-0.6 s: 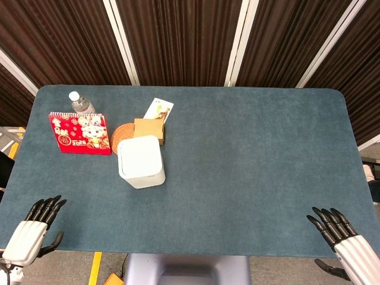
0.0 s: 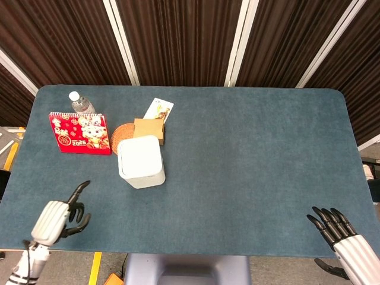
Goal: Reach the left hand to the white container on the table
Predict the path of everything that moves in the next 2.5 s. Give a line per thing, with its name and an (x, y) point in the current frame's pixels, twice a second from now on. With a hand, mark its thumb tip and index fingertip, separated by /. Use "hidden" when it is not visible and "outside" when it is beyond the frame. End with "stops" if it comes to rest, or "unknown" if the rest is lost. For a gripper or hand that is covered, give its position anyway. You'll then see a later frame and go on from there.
left robot hand: (90, 214)/(90, 182) (128, 207)/(134, 175) (142, 203)/(148, 172) (145, 200)/(152, 169) (147, 198)/(153, 167) (123, 204)/(132, 173)
right robot hand: (315, 260)/(308, 216) (318, 259)/(311, 215) (320, 260)/(314, 215) (322, 260)/(316, 214) stops

